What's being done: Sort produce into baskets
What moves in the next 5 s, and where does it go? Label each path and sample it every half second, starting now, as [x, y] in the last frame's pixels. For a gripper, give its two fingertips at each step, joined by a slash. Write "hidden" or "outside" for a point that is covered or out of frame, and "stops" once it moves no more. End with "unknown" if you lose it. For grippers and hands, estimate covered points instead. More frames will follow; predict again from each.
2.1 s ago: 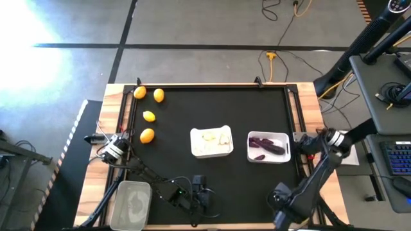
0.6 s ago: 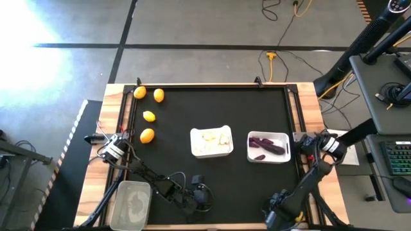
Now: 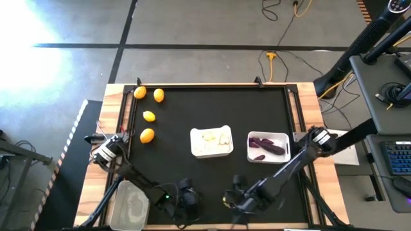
yellow lemon: [228, 200] [209, 188] [211, 190] [211, 191] [209, 190] [206, 188] [199, 186] [179, 186] [143, 198] hidden hidden
left gripper: [197, 198]/[190, 209] [190, 195]/[183, 208] [191, 191]/[183, 207] [201, 188]/[193, 204] [206, 186]/[199, 200] [209, 183]/[203, 195] [203, 181]/[197, 192] [182, 182]/[177, 192] [145, 192]/[139, 203] [140, 192]/[129, 199] [141, 191]/[128, 199]
right gripper: [229, 205]/[225, 196] [209, 193]/[206, 183] [212, 195]/[208, 185] [213, 196]/[210, 186] [212, 196]/[209, 184] [211, 196]/[207, 183] [212, 195]/[207, 182] [212, 194]/[208, 180] [211, 187]/[206, 174] stops

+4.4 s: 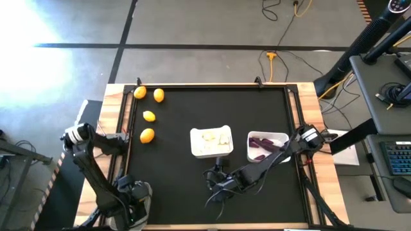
large orange citrus fruit: [147, 135] [147, 135] [147, 135] [147, 135] hidden hidden hidden hidden hidden hidden [139, 184]
left gripper: [139, 192]/[129, 200] [141, 191]/[128, 199] [142, 190]/[127, 199] [144, 184]/[128, 193] [151, 149]/[143, 162] [152, 131]/[149, 146] [149, 129]/[148, 144] [150, 130]/[148, 142] [155, 151]/[150, 161] [151, 166]/[144, 175] [145, 179]/[135, 186]
right gripper: [211, 187]/[206, 174] [210, 186]/[205, 173] [209, 185]/[205, 171] [209, 184]/[205, 170] [213, 191]/[208, 177] [216, 196]/[212, 182] [219, 196]/[215, 182] [220, 195]/[216, 182] [220, 195]/[216, 181] [219, 192]/[214, 178] [217, 189]/[212, 175]

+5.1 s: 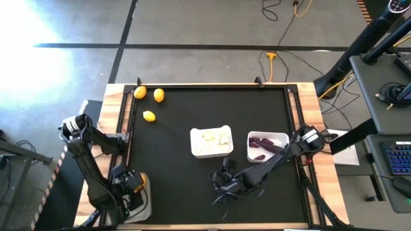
large orange citrus fruit: [139, 184] [137, 185] [136, 187] [135, 189] [135, 189] [135, 189] [135, 189] [134, 189] [134, 190] [134, 190] hidden
small yellow lemon: [149, 116] hidden hidden hidden hidden hidden hidden hidden hidden [155, 177] [149, 181]
left gripper: [144, 181]/[134, 188] [150, 161]/[142, 171] [156, 142]/[151, 154] [162, 122]/[160, 137] [158, 118]/[156, 131] [154, 115]/[153, 126] [151, 116]/[150, 126] [153, 135]/[152, 146] [156, 155]/[153, 166] [157, 172]/[152, 182] [152, 176]/[145, 186]

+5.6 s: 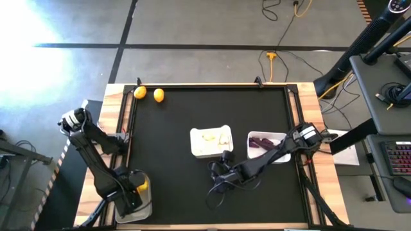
yellow-orange citrus fruit: [159, 95] [159, 95] [159, 95] [159, 95] [159, 95] hidden hidden hidden [188, 143] [170, 185] hidden
left gripper: [145, 182]/[137, 191] [152, 166]/[144, 177] [159, 151]/[151, 163] [168, 108]/[168, 123] [158, 91]/[162, 104] [158, 90]/[161, 101] [170, 95]/[172, 106] [182, 105]/[183, 115] [189, 137]/[186, 149] [167, 180]/[160, 191] [145, 181]/[135, 188]
right gripper: [215, 180]/[211, 166] [216, 181]/[211, 167] [216, 182]/[212, 168] [217, 183]/[213, 169] [218, 182]/[213, 169] [225, 171]/[222, 158] [223, 168]/[220, 155] [223, 165]/[220, 153] [224, 166]/[221, 153] [217, 170]/[214, 156] [218, 177]/[215, 163]
middle gripper: outside outside outside outside [119, 227]/[128, 227] [125, 220]/[136, 220] outside outside outside outside outside

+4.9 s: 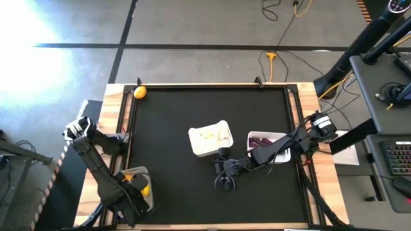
small yellow lemon: [145, 189] [145, 187] [145, 193] stops
left gripper: [145, 181]/[135, 189] [145, 180]/[135, 187] [148, 177]/[135, 187] [165, 165]/[153, 178] [167, 118]/[164, 133] [152, 93]/[158, 105] [138, 91]/[149, 99] stops
right gripper: [216, 173]/[213, 158] [224, 195]/[221, 181] [228, 204]/[225, 190] [225, 205]/[223, 189] [223, 196]/[220, 181] [217, 174]/[215, 162] [212, 154]/[211, 146] [211, 148]/[211, 142] stops
middle gripper: outside outside outside outside outside outside [132, 212]/[148, 212] [136, 204]/[152, 197] [140, 200]/[155, 193] stops

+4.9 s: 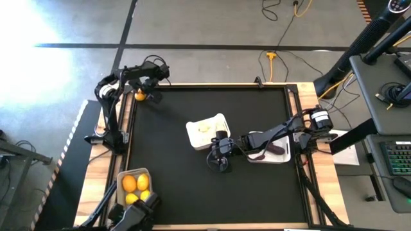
orange citrus fruit: [140, 95] [145, 96] [145, 93] hidden [150, 157] [140, 169] hidden hidden hidden [134, 174] [134, 174]
left gripper: [136, 92]/[146, 98] [141, 92]/[150, 98] [141, 90]/[150, 97] [158, 95]/[162, 104] [157, 129]/[156, 141] [144, 166]/[137, 175] [145, 167]/[140, 176] [153, 153]/[158, 164] [162, 139]/[175, 151] [181, 135]/[190, 155] [183, 124]/[187, 141]
right gripper: [212, 145]/[211, 140] [212, 145]/[211, 140] [212, 145]/[211, 140] [212, 145]/[211, 140] [212, 145]/[211, 140] [214, 150]/[212, 146] [218, 154]/[216, 147] [223, 153]/[220, 142] [227, 153]/[224, 137] [222, 146]/[220, 131] [233, 145]/[232, 129]

